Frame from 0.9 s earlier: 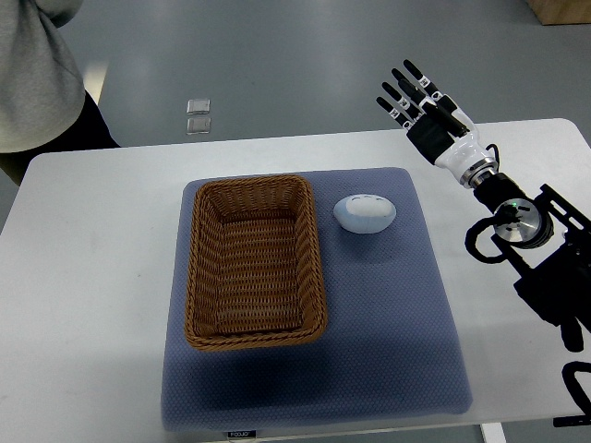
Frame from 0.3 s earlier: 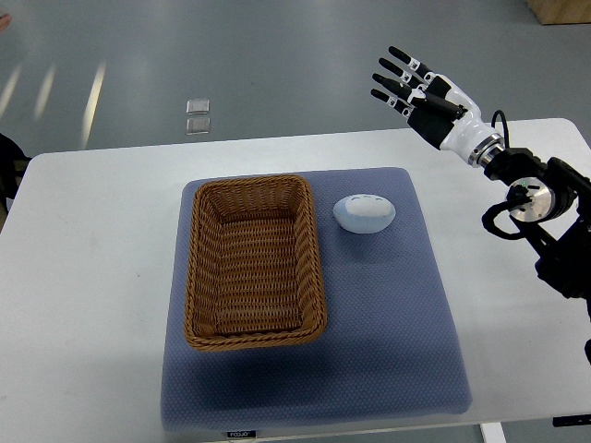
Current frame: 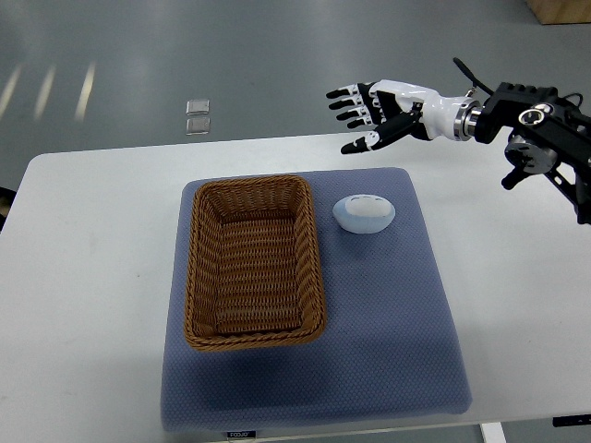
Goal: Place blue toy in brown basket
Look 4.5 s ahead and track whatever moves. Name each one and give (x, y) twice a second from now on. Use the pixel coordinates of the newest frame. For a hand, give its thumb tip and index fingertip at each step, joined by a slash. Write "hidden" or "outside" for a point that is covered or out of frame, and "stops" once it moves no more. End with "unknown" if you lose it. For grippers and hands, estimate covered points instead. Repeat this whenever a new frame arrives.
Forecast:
light blue oval plush toy: (365, 214) (365, 214) (365, 214) (354, 177) (344, 139) (250, 223) (242, 251) (249, 260) stops
black and white robot hand: (344, 150)/(329, 95) (371, 208)/(332, 167) (366, 233)/(335, 189) (348, 190)/(328, 147) (330, 148)/(320, 105) (238, 231)/(225, 191) (236, 259)/(210, 218) (241, 210)/(212, 161) (293, 105)/(275, 52) (397, 101)/(388, 63)

